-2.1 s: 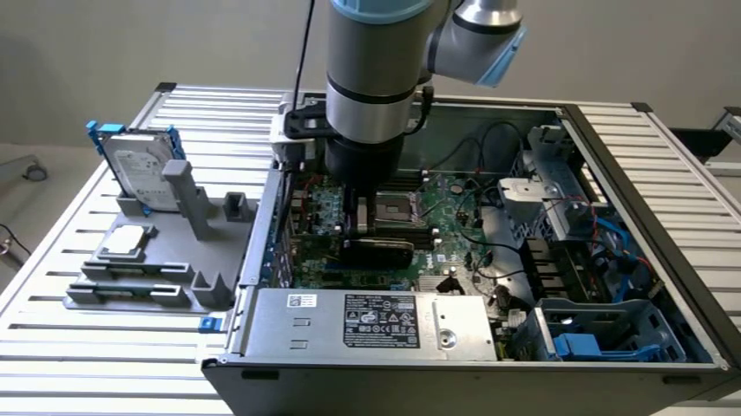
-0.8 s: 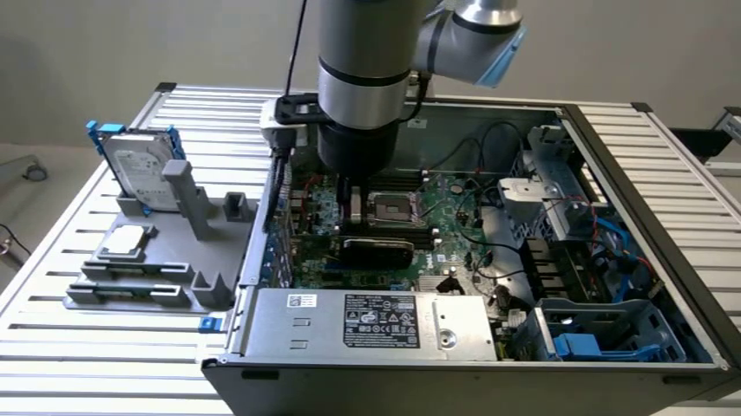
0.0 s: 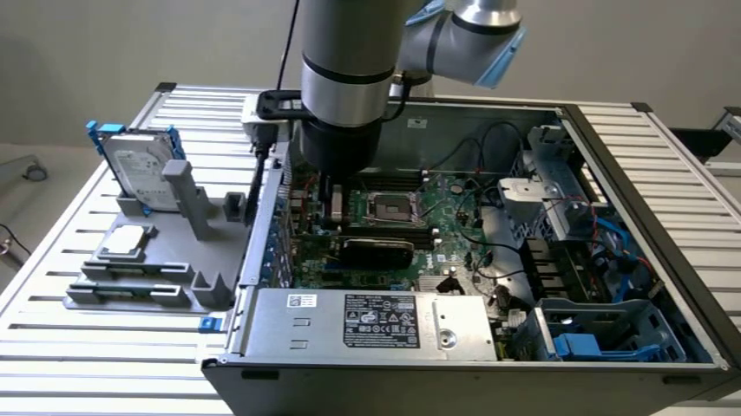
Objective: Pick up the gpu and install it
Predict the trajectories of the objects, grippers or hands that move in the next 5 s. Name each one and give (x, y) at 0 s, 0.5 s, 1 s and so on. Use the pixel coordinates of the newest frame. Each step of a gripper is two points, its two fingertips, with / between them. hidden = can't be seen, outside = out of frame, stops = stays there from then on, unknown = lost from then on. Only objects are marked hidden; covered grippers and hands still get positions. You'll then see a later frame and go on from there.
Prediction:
gripper: (331, 225)/(331, 226) (327, 223)/(327, 223) (320, 220)/(320, 221) (311, 219)/(311, 220) (307, 218)/(307, 219) (304, 219)/(304, 219) stops

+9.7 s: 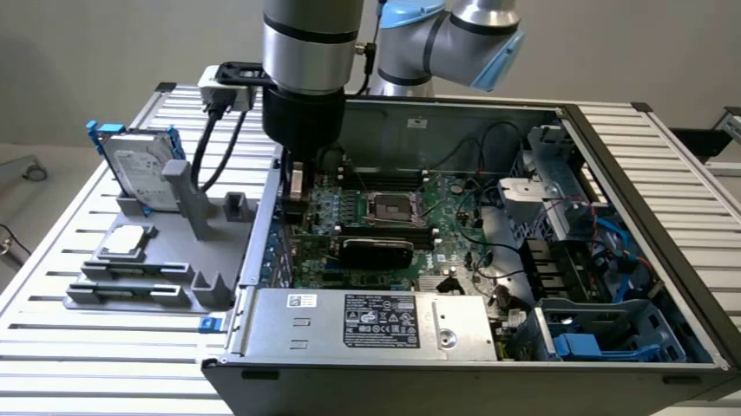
gripper: (294, 220)/(294, 221) (295, 217)/(295, 218) (296, 218)/(296, 218) (296, 218)/(296, 218) (306, 217)/(306, 217) (322, 213)/(322, 214) (325, 210)/(325, 210) (319, 207)/(319, 208) (304, 207)/(304, 208) (291, 208)/(291, 208) (291, 209)/(291, 209)

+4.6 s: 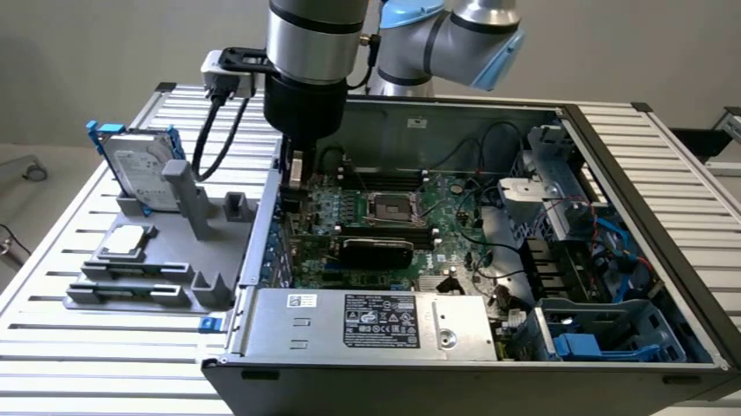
gripper: (291, 208)/(291, 208) (291, 209)/(291, 210) (291, 212)/(290, 212) (291, 215)/(291, 215) (291, 218)/(291, 218) (291, 219)/(291, 219) (293, 213)/(293, 213) (302, 210)/(302, 210) (318, 210)/(318, 211) (337, 210)/(337, 211) (356, 208)/(356, 209)

